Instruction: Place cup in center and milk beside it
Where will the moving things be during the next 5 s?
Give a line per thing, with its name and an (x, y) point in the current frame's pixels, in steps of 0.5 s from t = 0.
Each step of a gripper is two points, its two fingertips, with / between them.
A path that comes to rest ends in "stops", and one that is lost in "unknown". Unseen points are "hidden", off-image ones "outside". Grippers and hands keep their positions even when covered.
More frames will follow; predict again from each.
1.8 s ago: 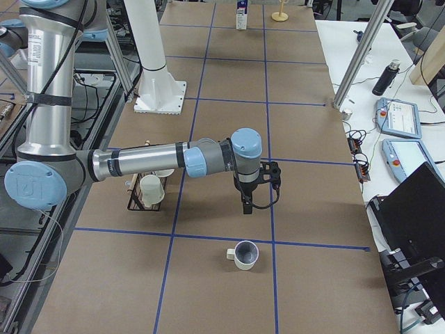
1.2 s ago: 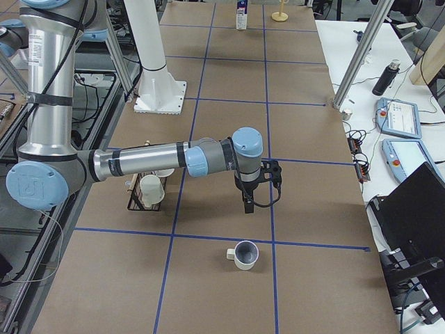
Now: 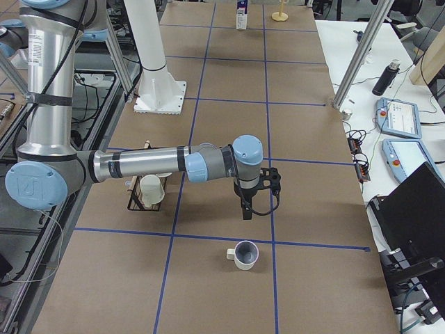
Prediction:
white mug with dark interior: (245, 255) (245, 255) (245, 255) (245, 257) (245, 259) (246, 261) (250, 235) (256, 185) (263, 136) (261, 118) (258, 106)
robot's right gripper: (244, 194)/(247, 216) (247, 217)/(250, 240) (250, 225)/(253, 247) (250, 240)/(252, 263) (245, 256)/(248, 279) (247, 266)/(250, 279) (257, 263)/(257, 265) (271, 217)/(271, 218) (269, 143)/(269, 144) (257, 101)/(256, 102) (253, 93)/(253, 94)

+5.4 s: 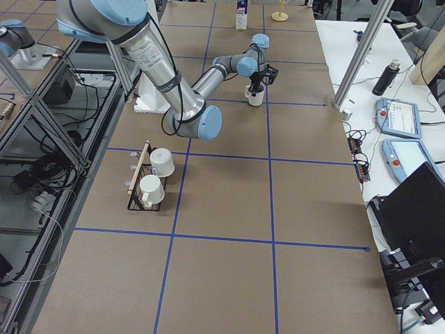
robot's left gripper: outside outside outside outside outside outside outside outside outside/(244, 1) stops
robot's right gripper: (254, 96)/(253, 96) (255, 95)/(253, 98) (264, 85)/(258, 96) (265, 89)/(259, 101) (264, 93)/(258, 105) (263, 95)/(257, 107) (263, 96)/(256, 107) (262, 96)/(256, 107) (262, 98)/(255, 109) (262, 109)/(257, 122) (262, 132)/(258, 147)

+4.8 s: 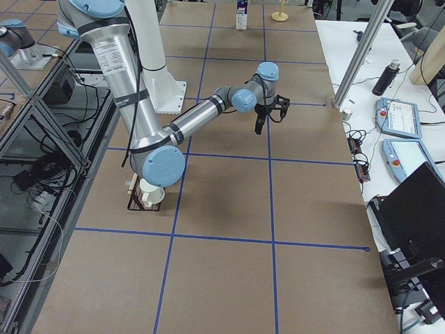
blue and white milk carton: (241, 14) (244, 14) (246, 13) (257, 22) (265, 39) (267, 63) (266, 70) (266, 73) stops
robot's left gripper: outside/(243, 4) outside/(242, 4) outside/(246, 2) (261, 6)/(262, 9) (269, 31)/(270, 37) (271, 51)/(271, 58) (271, 60)/(271, 67) (270, 61)/(271, 68) (269, 62)/(270, 69) (269, 58)/(270, 68) (273, 41)/(274, 49)
robot's right gripper: (263, 119)/(258, 134) (261, 137)/(258, 153) (262, 137)/(259, 153) (266, 139)/(262, 155) (269, 143)/(264, 160) (268, 149)/(264, 166) stops

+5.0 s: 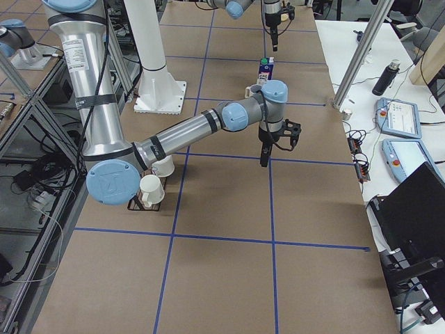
robot's left gripper: (273, 39)/(274, 48) (271, 15)/(269, 24) outside/(266, 4) outside outside outside outside stops
robot's right gripper: (268, 149)/(264, 166) (266, 156)/(265, 173) (265, 161)/(264, 180) (265, 165)/(267, 185) (258, 170)/(259, 192) (256, 171)/(257, 193) (257, 172)/(258, 195) (258, 173)/(259, 196) (256, 176)/(258, 198) (251, 179)/(256, 198) (250, 175)/(256, 194)

